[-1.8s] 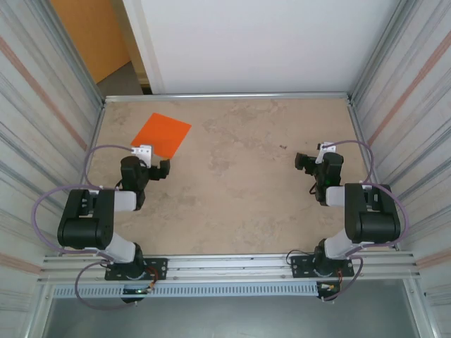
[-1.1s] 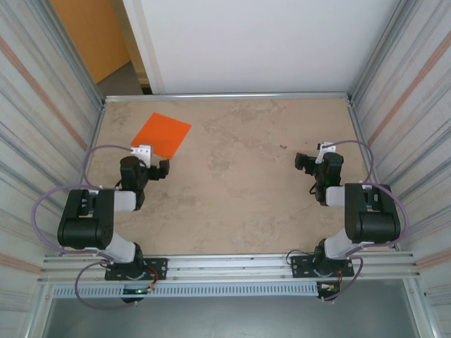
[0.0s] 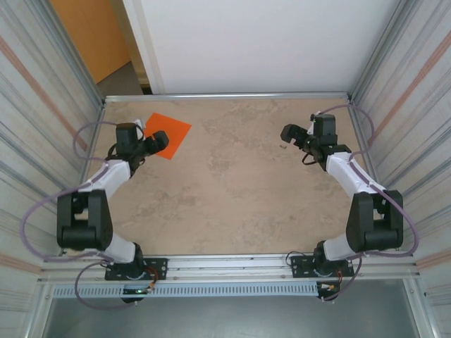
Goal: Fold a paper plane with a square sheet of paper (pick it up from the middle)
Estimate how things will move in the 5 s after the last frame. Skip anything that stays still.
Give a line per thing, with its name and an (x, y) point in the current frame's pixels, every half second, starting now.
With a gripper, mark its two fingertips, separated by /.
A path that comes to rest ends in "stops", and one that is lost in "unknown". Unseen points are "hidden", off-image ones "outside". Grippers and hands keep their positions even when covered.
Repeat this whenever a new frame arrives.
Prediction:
orange paper sheet: (161, 136) (161, 136) (171, 142) (195, 157) (222, 182) (235, 196) (235, 196) (235, 195) (235, 192) (236, 189) (237, 185)
robot's left gripper: (148, 144)/(165, 137) (165, 145)/(168, 142) (168, 153)/(170, 151) (194, 173)/(196, 173) (224, 211)/(225, 211) (223, 199)/(227, 200) (217, 200)/(217, 200) (215, 203)/(216, 203) (218, 200)/(219, 199) (223, 197)/(225, 196) (224, 192)/(230, 190)
robot's right gripper: (286, 132)/(306, 142) (266, 150)/(282, 160) (265, 153)/(281, 163) (266, 154)/(282, 163) (271, 153)/(287, 163) (259, 178)/(271, 180) (252, 188)/(257, 189) (252, 190)/(257, 191) (250, 191)/(254, 192) (245, 190)/(248, 191) (242, 189)/(246, 191)

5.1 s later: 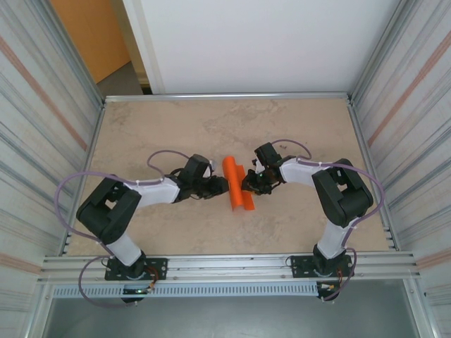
orange paper sheet: (237, 184) (233, 185) (225, 190) (223, 192) (224, 189) (224, 185) (223, 184) (223, 184) (223, 181) (226, 174) (231, 166)
robot's left gripper: (223, 191)/(229, 188) (221, 189)/(227, 186) (205, 195)/(210, 194) (207, 197)/(210, 196) (213, 193)/(216, 191) (215, 192)/(223, 187) (214, 191)/(227, 185) (215, 191)/(225, 187) (217, 189)/(220, 188) (228, 173)/(230, 173) (225, 172)/(227, 170)
robot's right gripper: (242, 189)/(246, 191) (242, 189)/(246, 191) (243, 189)/(246, 191) (243, 189)/(246, 191) (237, 189)/(241, 190) (233, 185)/(236, 187) (233, 184)/(236, 186) (229, 187)/(232, 188) (243, 176)/(252, 180) (242, 162)/(250, 167) (241, 163)/(243, 165)

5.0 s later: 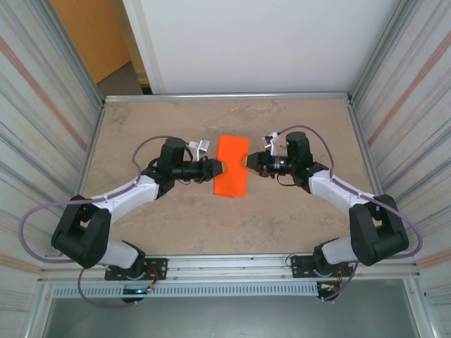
orange paper sheet: (231, 166) (234, 167) (247, 168) (237, 178) (242, 188) (244, 190) (246, 190) stops
robot's left gripper: (225, 172)/(227, 170) (213, 173)/(221, 167) (188, 178)/(201, 169) (187, 186)/(200, 177) (202, 195)/(215, 189) (221, 193)/(233, 189) (231, 191)/(240, 189) (236, 192)/(242, 191) (236, 193)/(243, 192) stops
robot's right gripper: (241, 163)/(243, 165) (243, 167)/(244, 167) (255, 153)/(256, 153) (232, 165)/(232, 165) (234, 181)/(235, 181) (243, 184)/(244, 185) (251, 186)/(251, 187) (253, 189)/(253, 189) (263, 183)/(268, 186) (268, 186)/(272, 190) (271, 185)/(275, 188)

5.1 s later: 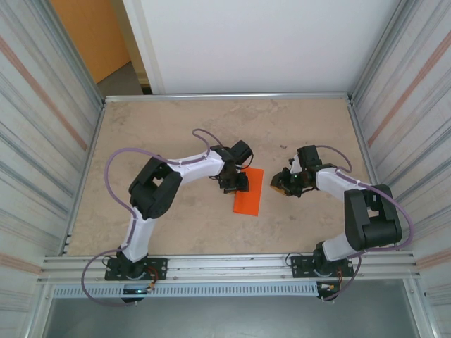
robot's left gripper: (235, 195)/(244, 194) (235, 196)/(244, 195) (235, 196)/(243, 196) (235, 196)/(243, 196) (235, 196)/(243, 196) (227, 190)/(238, 189) (240, 183)/(245, 182) (244, 194)/(245, 194) (238, 193)/(239, 192) (228, 188)/(229, 187) (238, 187)/(240, 186)
robot's right gripper: (271, 185)/(275, 188) (268, 184)/(272, 187) (258, 191)/(260, 192) (254, 190)/(256, 190) (254, 191)/(255, 192) (253, 192)/(253, 192) (250, 192)/(250, 192) stops

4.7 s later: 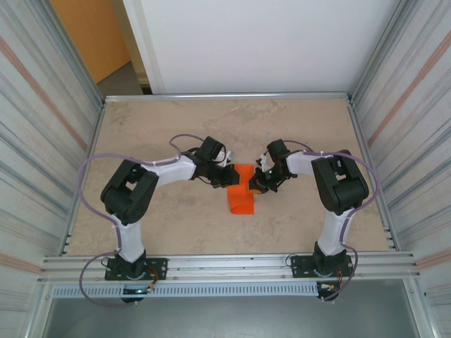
robot's left gripper: (239, 184)/(240, 184) (232, 183)/(234, 183) (235, 174)/(236, 174) (234, 174)/(235, 174) (227, 162)/(228, 161) (238, 178)/(239, 178) (235, 201)/(237, 200) (234, 204)/(235, 203) (226, 205)/(227, 205) (233, 210)/(234, 209) (222, 212)/(224, 212)

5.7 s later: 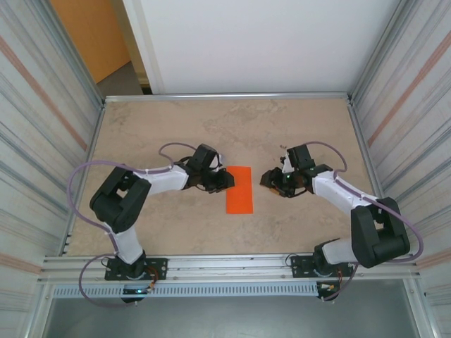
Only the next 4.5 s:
robot's right gripper: (261, 183)/(269, 188) (254, 199)/(261, 203) (248, 205)/(254, 209) (246, 206)/(252, 209) (245, 202)/(251, 205) (245, 199)/(250, 202) (248, 202)/(249, 203) (252, 204)/(252, 205) (247, 199)/(248, 199) (238, 194)/(239, 194)

